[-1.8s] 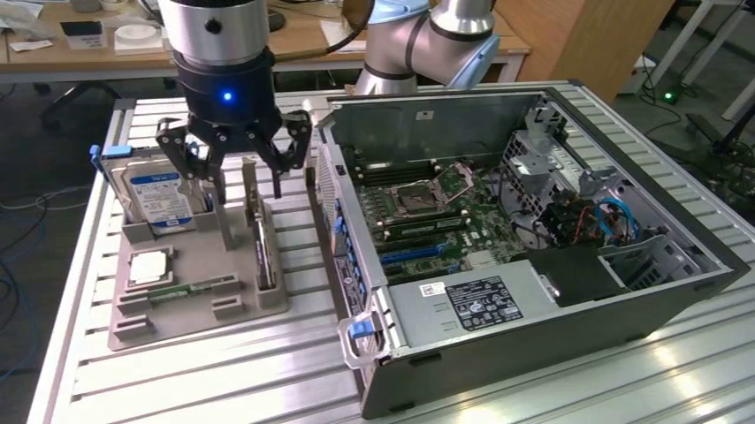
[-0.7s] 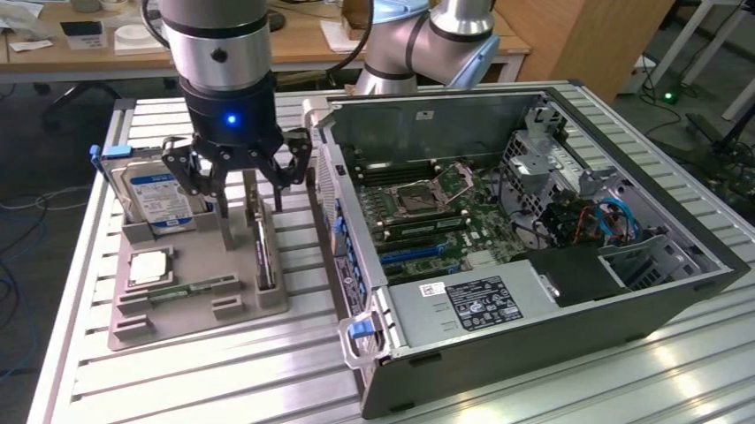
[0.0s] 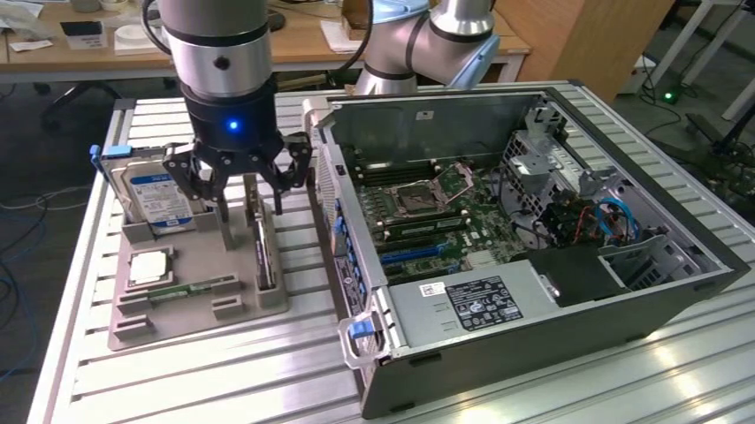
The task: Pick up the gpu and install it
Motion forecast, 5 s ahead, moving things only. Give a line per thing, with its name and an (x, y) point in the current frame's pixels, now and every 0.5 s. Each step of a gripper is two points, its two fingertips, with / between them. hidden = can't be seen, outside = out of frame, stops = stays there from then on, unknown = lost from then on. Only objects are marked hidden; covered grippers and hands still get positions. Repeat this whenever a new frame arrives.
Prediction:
gripper: (276, 212)/(227, 218) (276, 215)/(228, 222) (277, 218)/(229, 225) (276, 219)/(230, 225) (277, 221)/(231, 228) (277, 226)/(232, 233) (277, 230)/(233, 237) (278, 235)/(234, 242) (278, 239)/(235, 246) stops

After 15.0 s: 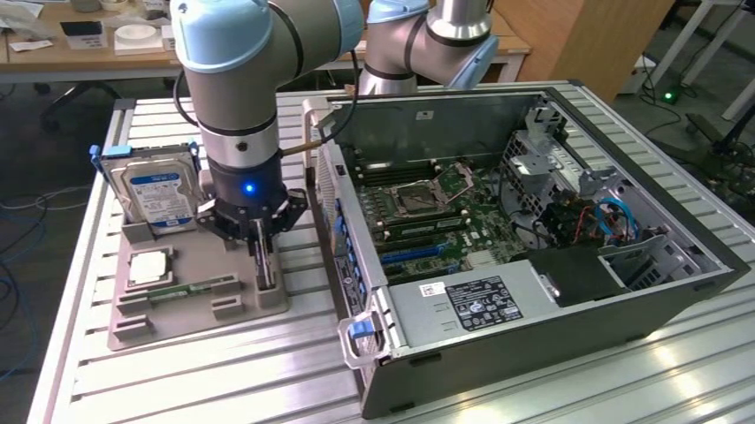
graphics card: (262, 247) (261, 246) (261, 244) (261, 241) (260, 239) (260, 238) (260, 235) (259, 234) stops
gripper: (267, 250)/(253, 252) (267, 248)/(253, 250) (267, 246)/(253, 248) (266, 244)/(252, 247) (266, 242)/(252, 244) (266, 240)/(251, 242) (265, 238)/(251, 240) (265, 235)/(250, 237) (264, 233)/(250, 235) stops

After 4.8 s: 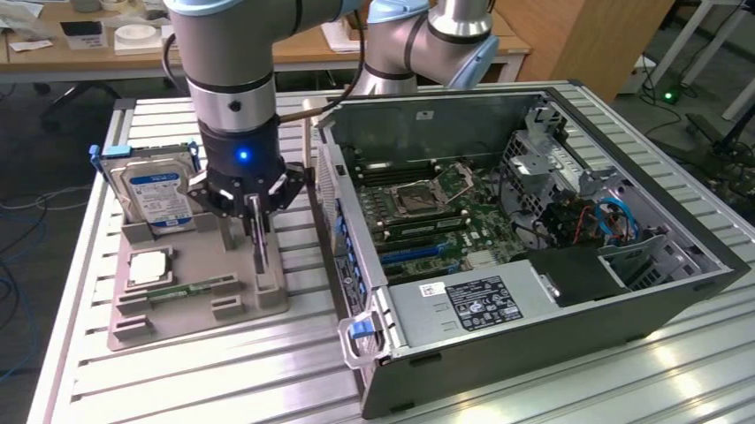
graphics card: (258, 228) (258, 227) (258, 225) (257, 224) (257, 222) (256, 220) (256, 219) (256, 217) stops
gripper: (264, 230)/(249, 232) (264, 228)/(249, 230) (263, 226)/(249, 228) (263, 224)/(248, 227) (263, 223)/(248, 226) (263, 222)/(248, 224) (263, 221)/(248, 223) (263, 219)/(247, 222) stops

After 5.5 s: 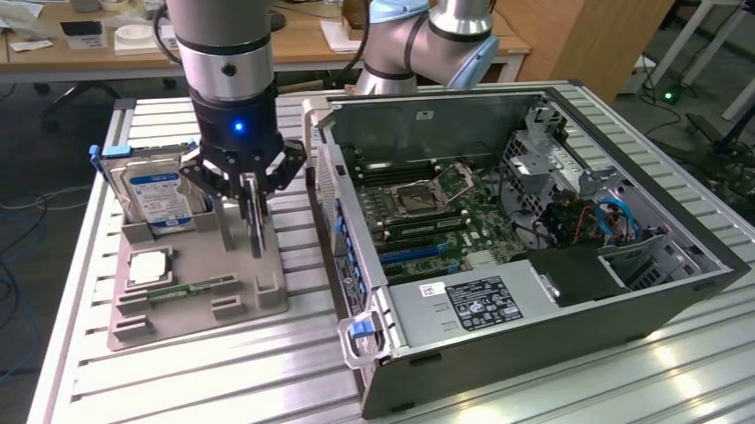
graphics card: (255, 211) (254, 209) (254, 207) (254, 204) (252, 202) (252, 200) (252, 197) (251, 194) stops
gripper: (262, 213)/(246, 215) (261, 211)/(246, 213) (261, 209)/(245, 211) (261, 207)/(245, 209) (260, 204)/(244, 206) (260, 202)/(244, 204) (259, 199)/(243, 201) (259, 197)/(243, 199) stops

